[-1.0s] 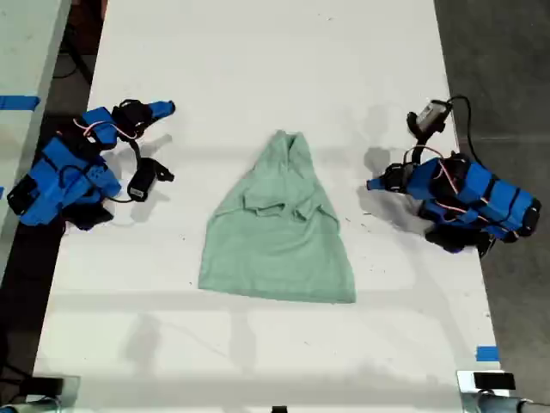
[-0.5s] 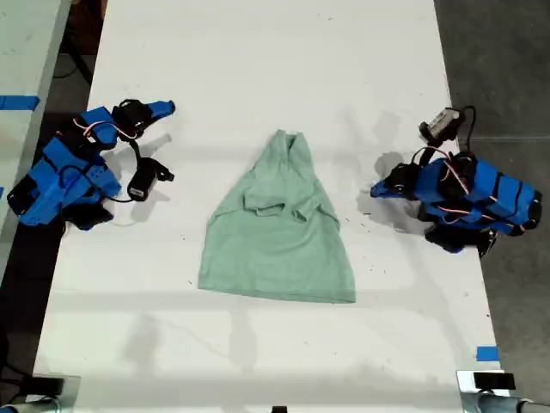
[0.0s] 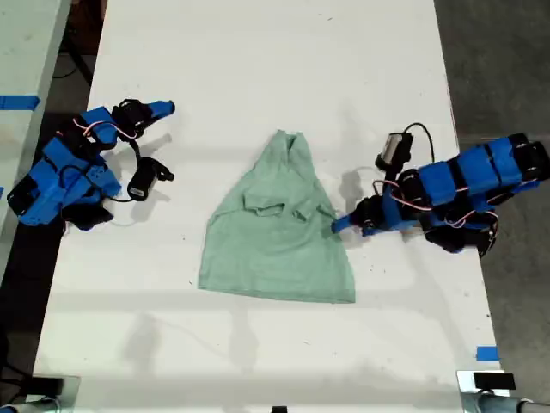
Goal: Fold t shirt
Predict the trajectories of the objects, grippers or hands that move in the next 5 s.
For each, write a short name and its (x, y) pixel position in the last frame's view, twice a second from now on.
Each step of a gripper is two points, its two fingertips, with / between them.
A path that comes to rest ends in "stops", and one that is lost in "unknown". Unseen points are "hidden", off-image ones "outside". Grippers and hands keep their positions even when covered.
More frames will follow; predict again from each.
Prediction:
robot's right gripper: (363, 233)/(341, 227) (347, 242)/(346, 242) (348, 246)/(326, 241) (345, 251)/(343, 251) (303, 242)/(298, 241) (286, 234)/(263, 234) (345, 201)/(343, 201) (374, 183)/(373, 182) (377, 183)/(375, 182) stops

